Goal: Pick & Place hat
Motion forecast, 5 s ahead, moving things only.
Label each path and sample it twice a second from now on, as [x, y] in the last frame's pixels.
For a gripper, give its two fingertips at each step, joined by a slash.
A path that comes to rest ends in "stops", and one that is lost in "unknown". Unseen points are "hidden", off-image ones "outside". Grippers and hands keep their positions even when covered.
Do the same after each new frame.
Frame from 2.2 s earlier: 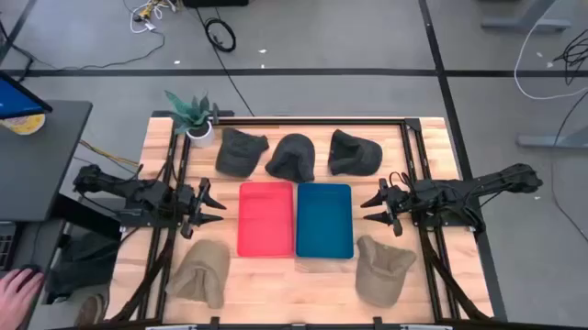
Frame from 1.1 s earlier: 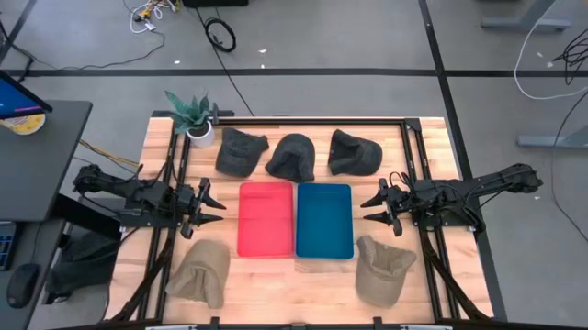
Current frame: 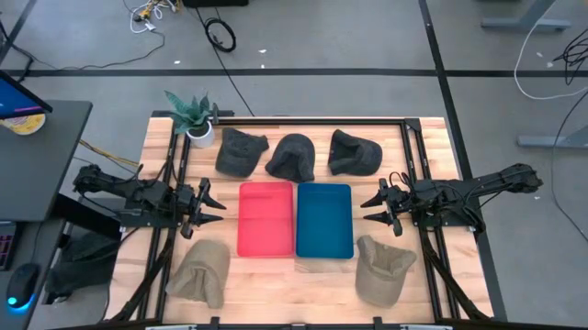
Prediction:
robot's right gripper: [363, 218]/[360, 207] [363, 218]/[360, 207] [363, 218]/[360, 207] [363, 218]/[360, 207] [363, 218]/[360, 207] [371, 206]/[366, 195] [481, 136]/[473, 124] [535, 87]/[533, 71] [506, 35]/[513, 22] [459, 20]/[472, 16] [452, 21]/[469, 20]

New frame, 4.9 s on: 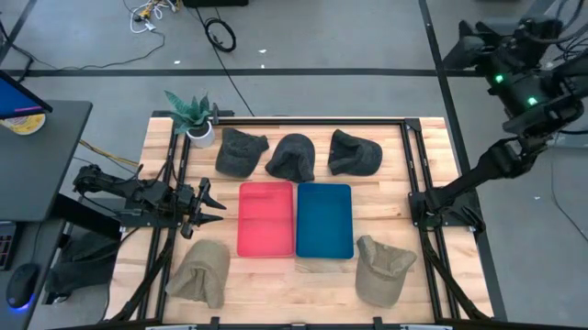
black baseball cap: [354, 153] [354, 153] [354, 153] [354, 153] [354, 153] [354, 153] [354, 153] [355, 152] [357, 151] [352, 154] [337, 165]
robot's right gripper: [459, 23]/[475, 24] [442, 12]/[452, 0] [358, 38]/[366, 35] [360, 89]/[372, 89] [346, 118]/[357, 116] [348, 142]/[359, 140] [352, 147]/[363, 146] [356, 154]/[364, 154] [365, 153]/[366, 153] [363, 145]/[363, 145] [344, 149]/[344, 149]

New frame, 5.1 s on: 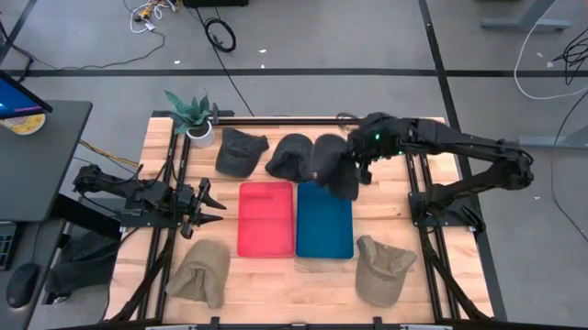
black baseball cap: [334, 167] [326, 196] [322, 212] [322, 217] [325, 216] [326, 219] stops
robot's right gripper: [342, 157]/[342, 157] [332, 190]/[332, 190] [327, 204]/[327, 204] [323, 213]/[323, 213] [326, 208]/[326, 207] [325, 216]/[325, 214] [330, 220]/[329, 209] [323, 213]/[323, 193] [306, 182]/[309, 163] [292, 164]/[298, 148] [294, 160]/[301, 145]

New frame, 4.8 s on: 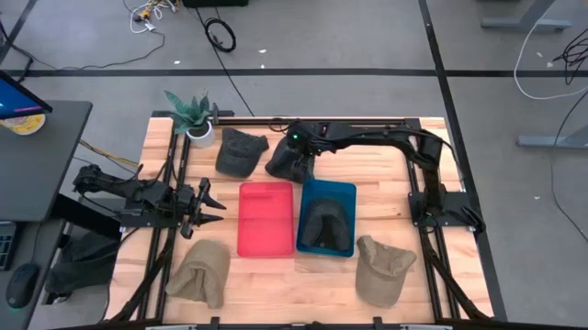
black baseball cap: [292, 159] [292, 159] [291, 154] [295, 155] [308, 170] [322, 206] [324, 216] stops
robot's right gripper: [294, 161]/[301, 146] [296, 158]/[302, 146] [297, 154]/[298, 153] [305, 136]/[305, 136] [319, 162]/[319, 162] [331, 199]/[331, 199] [334, 207]/[334, 207] [334, 209]/[334, 209] [333, 214]/[334, 211] [336, 223]/[341, 212] [361, 244]/[363, 232]

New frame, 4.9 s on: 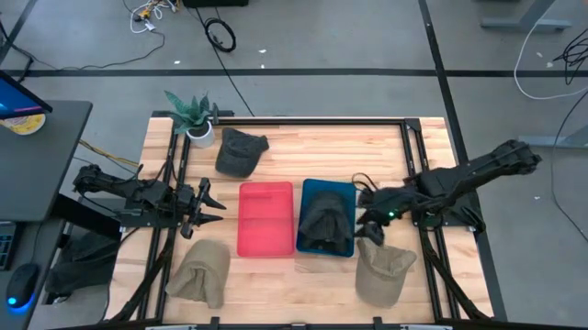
tan baseball cap: [382, 271] [382, 271] [382, 273] [380, 280] [379, 283] [379, 284] [379, 285] [379, 289] [363, 277] [345, 261] [303, 253]
robot's left gripper: [226, 209]/[223, 218] [226, 209]/[223, 218] [226, 209]/[223, 218] [226, 209]/[223, 218] [226, 209]/[223, 218] [226, 209]/[223, 218] [226, 209]/[223, 218] [226, 209]/[223, 218] [226, 209]/[223, 218] [227, 201]/[224, 210] [187, 165]/[181, 173]
robot's right gripper: [354, 236]/[357, 225] [388, 268]/[387, 254] [388, 289]/[387, 274] [384, 291]/[383, 281] [389, 290]/[387, 280] [387, 291]/[385, 283] [386, 293]/[384, 284] [384, 296]/[384, 295] [388, 310]/[388, 310] [356, 266]/[356, 266] [304, 239]/[304, 239]

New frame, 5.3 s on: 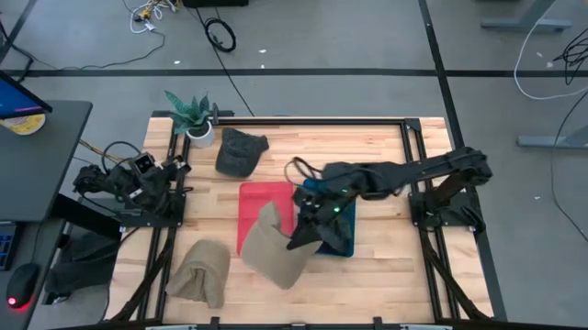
tan baseball cap: [278, 247] [294, 244] [293, 238] [293, 235] [292, 235] [293, 236] [293, 237] [294, 239] [293, 237] [281, 232] [270, 226]
robot's left gripper: [175, 166]/[164, 172] [189, 171]/[182, 178] [232, 192]/[227, 203] [273, 213]/[267, 222] [287, 218]/[282, 228] [289, 220]/[284, 229] [284, 218]/[279, 227] [289, 224]/[283, 232] [286, 233]/[281, 239] [283, 236]/[283, 236] [263, 224]/[263, 225]
robot's right gripper: [289, 248]/[289, 248] [302, 243]/[302, 243] [301, 237]/[301, 237] [302, 235]/[302, 235] [300, 235]/[300, 235] [300, 234]/[300, 234] [304, 238]/[304, 238] [304, 238]/[304, 238] [304, 233]/[304, 233] [304, 235]/[303, 233] [303, 229]/[300, 221]

